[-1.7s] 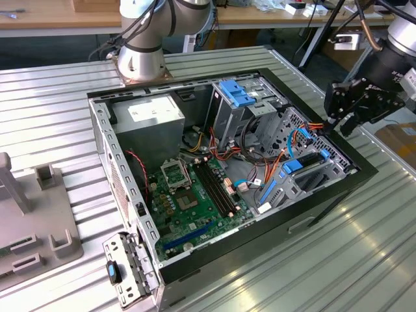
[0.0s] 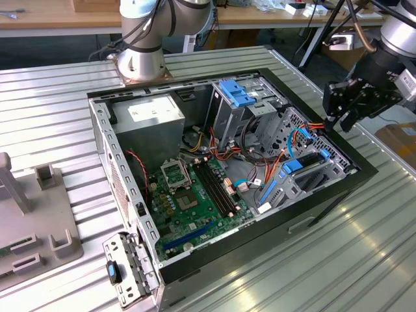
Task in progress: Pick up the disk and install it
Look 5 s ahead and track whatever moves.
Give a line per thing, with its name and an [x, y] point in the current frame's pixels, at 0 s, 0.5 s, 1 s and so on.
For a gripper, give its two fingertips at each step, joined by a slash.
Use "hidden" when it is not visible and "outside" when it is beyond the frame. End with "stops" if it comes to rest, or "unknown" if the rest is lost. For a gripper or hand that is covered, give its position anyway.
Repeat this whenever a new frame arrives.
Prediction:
black robot gripper: [328, 126]/[344, 131] [327, 126]/[343, 130] [326, 126]/[342, 130] [325, 126]/[342, 130] [325, 127]/[341, 131] [327, 128]/[338, 131] [330, 129]/[334, 131] [331, 128]/[335, 130] stops

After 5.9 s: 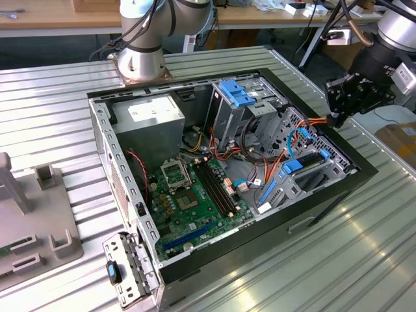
black SATA power connector: [332, 122] [333, 122] [333, 122] [334, 123] [334, 123] [334, 124] [335, 125] [333, 126] [330, 127] [327, 129] [325, 130]
black robot gripper: [332, 123]/[337, 125] [332, 123]/[337, 125] [332, 123]/[337, 126] [332, 124]/[338, 126] [333, 124]/[338, 127] [333, 124]/[338, 128] [333, 125]/[338, 129] [331, 127]/[336, 130] [328, 128]/[332, 131] [325, 129]/[329, 132] [322, 130]/[327, 134]

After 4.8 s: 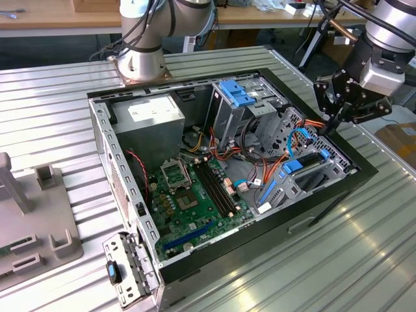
black SATA power connector: [326, 129] [323, 130] [320, 131] [318, 132] [315, 133] [316, 134] [316, 134] [316, 135] [316, 136] stops
black robot gripper: [323, 130]/[328, 133] [320, 131]/[325, 134] [318, 131]/[322, 135] [315, 132]/[320, 135] [313, 133]/[317, 136] [313, 133]/[318, 136] [314, 133]/[318, 136] [314, 134]/[318, 137] [314, 135]/[318, 138] stops

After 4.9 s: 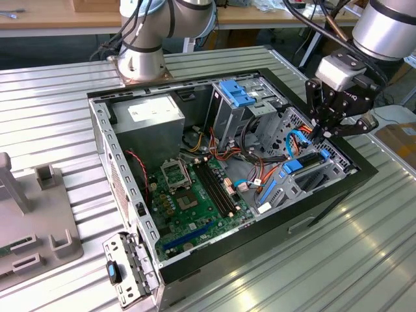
black SATA power connector: [315, 138] [316, 142] [316, 144] [316, 145] [314, 147] [313, 149] stops
black robot gripper: [313, 136]/[318, 140] [314, 141]/[319, 144] [314, 143]/[319, 146] [314, 144]/[318, 147] [312, 146]/[317, 149] [311, 148]/[316, 151] stops

